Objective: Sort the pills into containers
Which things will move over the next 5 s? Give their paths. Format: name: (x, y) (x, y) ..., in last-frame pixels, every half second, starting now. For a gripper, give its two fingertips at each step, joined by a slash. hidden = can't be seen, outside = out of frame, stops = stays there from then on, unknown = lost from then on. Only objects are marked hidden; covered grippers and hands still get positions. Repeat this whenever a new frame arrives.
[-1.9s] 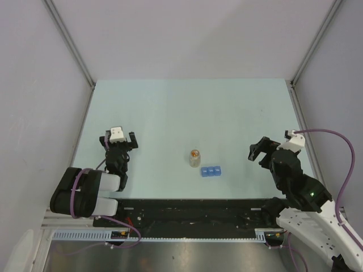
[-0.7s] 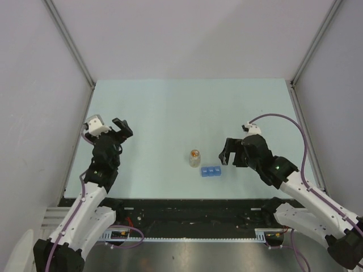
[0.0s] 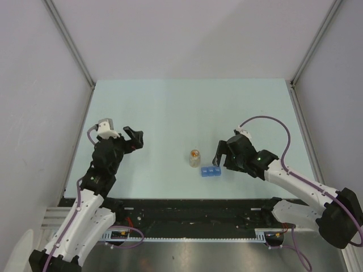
blue pill organizer: (211, 171) (211, 171) (211, 171) (209, 169) (219, 169) (224, 171) stops
robot's left gripper: (124, 136)/(141, 131) (126, 138)/(143, 135) (127, 139)/(145, 136) (127, 140)/(145, 137) (127, 141)/(145, 138) (131, 138)/(148, 137) (133, 140)/(150, 139) (134, 141)/(151, 140) stops
robot's right gripper: (214, 161)/(232, 165) (213, 156)/(225, 172) (214, 159)/(223, 176) (210, 162)/(215, 171) (218, 158)/(218, 158) (226, 148)/(235, 158) (219, 158)/(227, 173) (221, 167)/(230, 181) (233, 158)/(241, 173) (222, 148)/(232, 161) (214, 163)/(226, 175)

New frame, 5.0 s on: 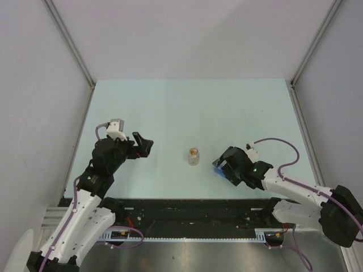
blue pill organizer: (224, 172) (223, 169) (222, 169) (222, 169) (223, 169) (217, 163) (208, 162) (198, 173) (193, 178) stops
robot's left gripper: (135, 141)/(152, 141) (135, 141)/(152, 141) (135, 141)/(152, 141) (135, 141)/(152, 141) (135, 142)/(152, 142) (140, 144)/(156, 146) (153, 144)/(164, 151) (173, 160)/(179, 167) (185, 168)/(189, 172) (189, 171)/(192, 174) (189, 172)/(195, 178)
robot's right gripper: (214, 163)/(226, 175) (222, 160)/(232, 174) (219, 156)/(229, 168) (220, 159)/(231, 170) (224, 163)/(231, 168) (221, 164)/(228, 167) (199, 159)/(204, 155) (187, 180)/(190, 170) stops

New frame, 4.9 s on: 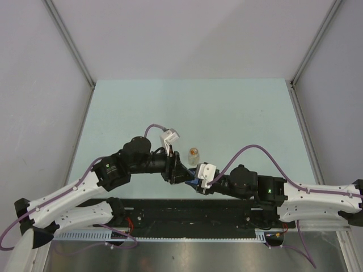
blue pill organizer: (193, 178) (194, 176) (196, 178) (188, 171) (190, 174) (192, 177) (193, 180) stops
robot's left gripper: (189, 172)/(194, 177) (192, 175)/(193, 176) (191, 175)/(193, 177) (182, 168)/(183, 169) (186, 174)/(188, 176) (187, 175)/(188, 177) (187, 175)/(188, 177) (187, 175)/(189, 177) (187, 177)/(188, 179) (188, 176)/(189, 177) (186, 178)/(187, 180)
robot's right gripper: (186, 181)/(189, 170) (187, 180)/(190, 169) (187, 183)/(196, 158) (193, 181)/(203, 156) (192, 186)/(201, 161) (194, 187)/(200, 165) (196, 187)/(200, 171) (198, 187)/(200, 175) (199, 189)/(200, 178) (201, 187)/(203, 173) (203, 180)/(207, 164)

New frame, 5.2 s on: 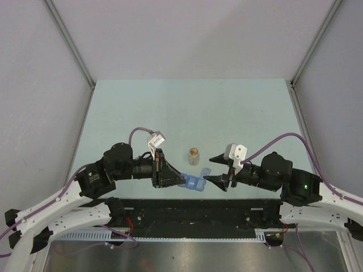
clear pill bottle: (194, 157) (194, 157) (194, 157) (194, 157) (194, 157) (194, 157) (194, 157) hidden (182, 147) (180, 156) (179, 161)
robot's left gripper: (185, 179)/(186, 180) (184, 181)/(185, 183) (183, 182)/(186, 184) (184, 174)/(190, 176) (176, 169)/(189, 174) (166, 163)/(179, 168) (164, 169)/(178, 174) (164, 170)/(177, 175) (160, 158)/(172, 169) (169, 151)/(180, 167) (175, 156)/(184, 173)
robot's right gripper: (203, 175)/(209, 160) (201, 170)/(207, 156) (218, 150)/(229, 141) (222, 153)/(236, 143) (218, 150)/(237, 141) (196, 151)/(214, 144) (183, 158)/(199, 151) (189, 156)/(195, 153) (183, 146)/(190, 141) (179, 163)/(183, 159) (179, 162)/(182, 159)

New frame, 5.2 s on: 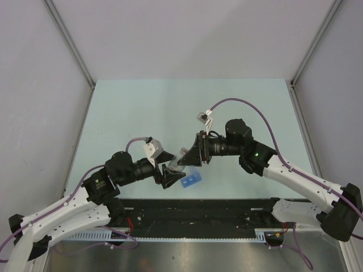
blue pill organizer: (191, 179) (191, 179) (191, 179) (191, 179) (191, 179) (191, 179) hidden hidden (197, 169) stops
clear pill bottle: (179, 160) (179, 159) (176, 158) (170, 157) (160, 157) (147, 152) (143, 153) (141, 154) (140, 154) (140, 154) (145, 156)
robot's left gripper: (177, 158)/(186, 173) (180, 161)/(185, 171) (177, 162)/(183, 171) (171, 162)/(178, 169) (164, 161)/(170, 168) (152, 156)/(158, 161) (147, 157)/(154, 161) (147, 157)/(153, 162) (146, 158)/(153, 162) (146, 158)/(153, 162) (150, 160)/(156, 165)
robot's right gripper: (178, 162)/(181, 159) (178, 161)/(181, 157) (177, 157)/(183, 151) (198, 138)/(204, 137) (200, 175)/(200, 175) (193, 198)/(193, 198) (185, 190)/(185, 190) (180, 175)/(180, 175) (187, 163)/(187, 163) (193, 157)/(193, 157) (200, 121)/(206, 120)

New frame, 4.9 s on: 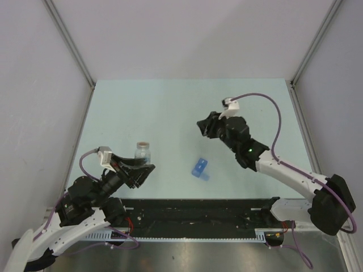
clear pill bottle: (142, 155) (154, 158) (164, 160) (174, 162) (175, 162) (174, 162) (172, 168) (173, 177) (177, 183) (176, 183) (174, 177)
robot's left gripper: (148, 159)/(155, 165) (165, 165)/(172, 172) (171, 165)/(178, 173) (174, 166)/(180, 175) (175, 166)/(181, 175) (176, 165)/(181, 174) (177, 169)/(180, 180) (181, 182)/(179, 195) (183, 183)/(180, 197) (183, 185)/(180, 198) (181, 178)/(180, 191)
robot's right gripper: (198, 123)/(204, 122) (195, 135)/(205, 132) (177, 147)/(189, 147) (175, 148)/(185, 149) (173, 148)/(181, 149) (172, 149)/(179, 150) (166, 156)/(171, 151) (171, 180)/(171, 169) (180, 187)/(178, 174) (182, 197)/(176, 167) (186, 154)/(190, 139)

